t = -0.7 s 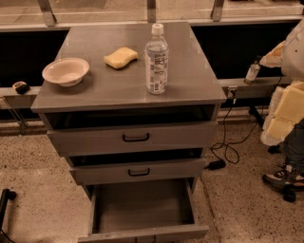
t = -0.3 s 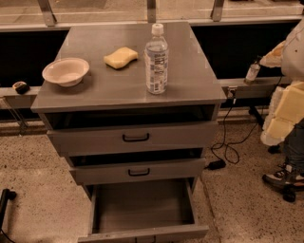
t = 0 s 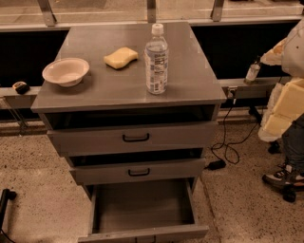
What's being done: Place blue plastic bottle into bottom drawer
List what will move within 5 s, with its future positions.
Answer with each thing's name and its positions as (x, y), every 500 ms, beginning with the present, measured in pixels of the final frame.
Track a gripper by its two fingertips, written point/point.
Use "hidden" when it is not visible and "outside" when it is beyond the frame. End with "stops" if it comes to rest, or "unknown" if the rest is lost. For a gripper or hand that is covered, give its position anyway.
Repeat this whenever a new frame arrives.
clear plastic bottle with white cap: (157, 62) (157, 62) (157, 62) (157, 62) (157, 62) (154, 62) (152, 63) (155, 59) (156, 71) (152, 91) (153, 99)
robot gripper with yellow fingers: (265, 137)/(262, 60) (238, 104)/(245, 34) (206, 82)/(221, 21) (174, 69)/(193, 17) (147, 68)/(164, 24) (136, 67)/(150, 32) (137, 62)/(146, 41) (144, 56)/(149, 40) (146, 74)/(147, 52) (143, 97)/(140, 72) (143, 105)/(140, 80)

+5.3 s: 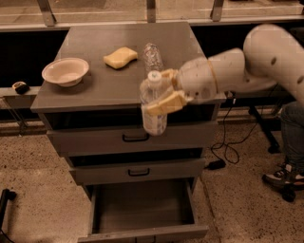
clear plastic bottle with white cap: (154, 105) (162, 144) (163, 154) (163, 158) (166, 171) (168, 180) (167, 181) (166, 196) (165, 206) (163, 210) (163, 213)
robot gripper with yellow fingers: (144, 110)/(142, 85) (155, 147)/(154, 126) (156, 156)/(155, 136) (155, 160)/(155, 141) (157, 172)/(159, 155) (158, 180)/(161, 165) (157, 182)/(160, 167) (157, 197)/(161, 183) (157, 208)/(161, 193) (155, 213)/(159, 197) (155, 216)/(158, 201)

